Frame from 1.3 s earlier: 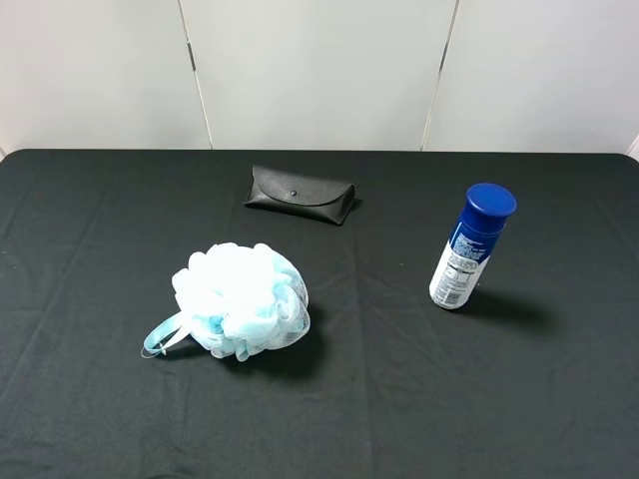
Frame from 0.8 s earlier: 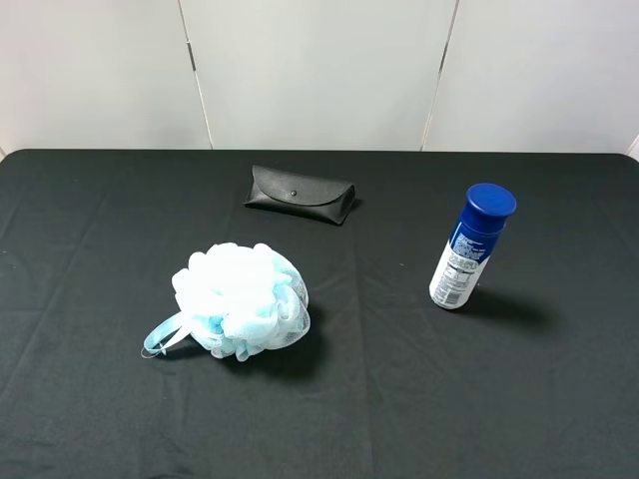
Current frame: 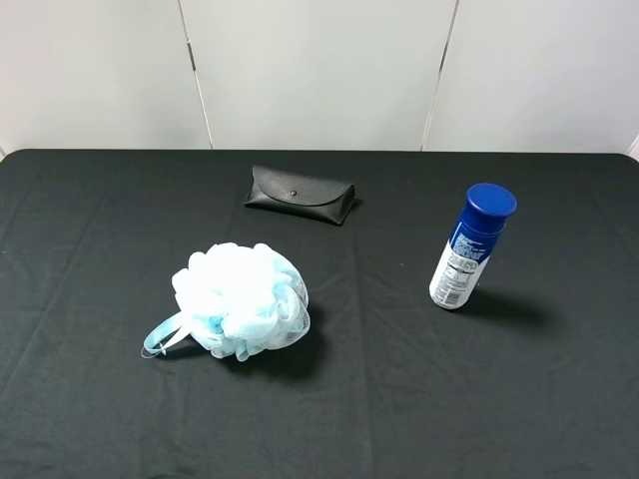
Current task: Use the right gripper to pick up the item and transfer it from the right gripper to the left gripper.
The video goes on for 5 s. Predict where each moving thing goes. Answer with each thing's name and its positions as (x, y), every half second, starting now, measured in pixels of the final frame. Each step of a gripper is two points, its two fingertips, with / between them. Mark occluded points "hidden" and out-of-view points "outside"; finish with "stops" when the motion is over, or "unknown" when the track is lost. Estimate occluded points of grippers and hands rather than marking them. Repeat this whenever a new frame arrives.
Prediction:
right gripper: outside outside outside outside outside (497, 175)/(581, 143) (470, 200)/(547, 174) (459, 219)/(532, 194) (447, 238)/(517, 213) (438, 254)/(502, 231) (454, 251)/(489, 233)

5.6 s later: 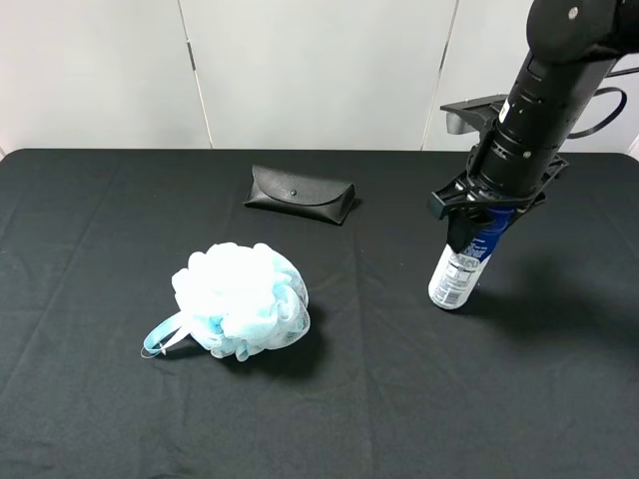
blue and white bottle: (471, 245) (462, 215) (452, 188) (419, 181) (387, 172) (356, 162) (343, 157) (338, 153) (335, 151) stops
left gripper: outside outside outside outside outside outside outside outside outside (162, 227)/(102, 160) (253, 206)/(206, 161)
right gripper: (455, 249)/(489, 232) (445, 215)/(482, 201) (434, 185)/(473, 174) (404, 173)/(441, 169) (375, 158)/(410, 162) (346, 144)/(379, 154) (338, 138)/(366, 149) (333, 134)/(360, 145) (330, 132)/(357, 143) stops

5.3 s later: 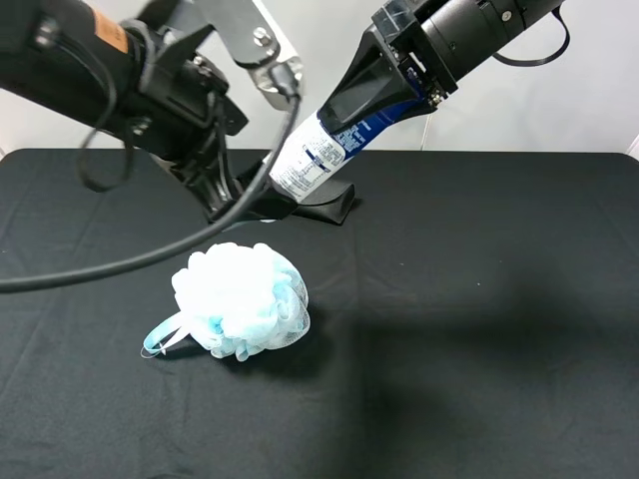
blue and white bottle: (330, 146) (325, 143) (324, 142) (322, 141) (318, 138) (317, 136) (316, 135) (318, 137) stops
left gripper: (293, 209)/(257, 165) (312, 214)/(280, 161) (318, 212)/(287, 157) (318, 209)/(288, 155) (318, 208)/(288, 155) (313, 201)/(289, 159) (309, 195)/(290, 163) (307, 197)/(289, 164) stops
right gripper: (324, 126)/(352, 138) (321, 119)/(349, 134) (321, 117)/(349, 133) (319, 114)/(347, 131) (316, 110)/(344, 127) (315, 108)/(342, 125) (313, 106)/(340, 124) (325, 122)/(346, 117) (337, 138)/(352, 110) (375, 132)/(389, 94) (432, 107)/(450, 70)

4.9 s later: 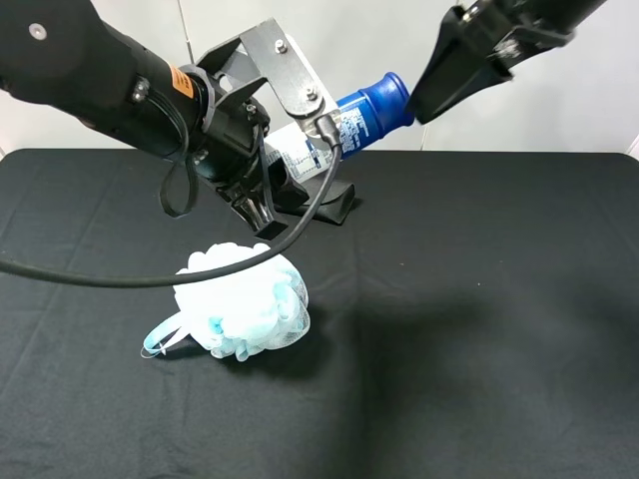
blue and white bottle: (319, 141) (319, 141) (319, 141) (319, 141) (319, 141) (319, 141) (319, 141) (319, 141) (319, 139) (312, 106) (242, 58)
left gripper: (306, 200)/(288, 167) (306, 200)/(288, 167) (306, 200)/(288, 167) (306, 200)/(288, 167) (306, 200)/(288, 167) (306, 200)/(288, 167) (306, 200)/(288, 167) (306, 200)/(288, 167) (306, 199)/(288, 166) (298, 164)/(272, 131) (246, 114)/(208, 91)
right gripper: (416, 116)/(432, 78) (481, 80)/(506, 43) (542, 163)/(579, 128) (604, 326)/(627, 295) outside outside outside outside outside outside outside

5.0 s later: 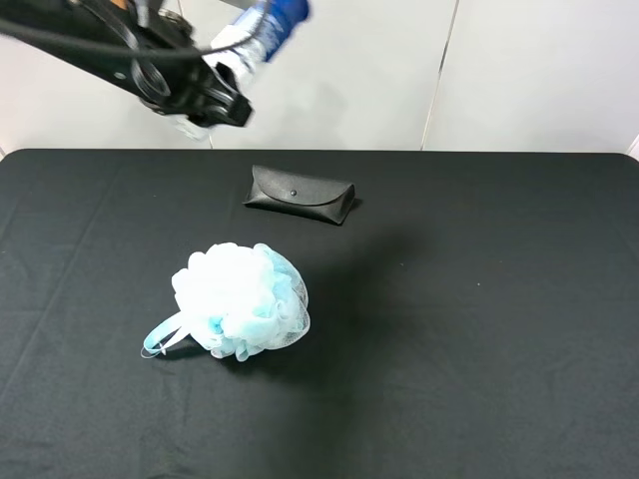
blue and white bottle: (242, 58) (139, 65) (101, 125) (102, 186) (103, 230) (105, 242) stops
left gripper: (246, 114)/(208, 91) (155, 113)/(110, 93) (122, 163)/(75, 146) (120, 218)/(77, 202) (121, 259)/(78, 243) (129, 267)/(73, 258) (138, 260)/(64, 261) (111, 210)/(38, 203) (84, 159)/(12, 146) outside outside

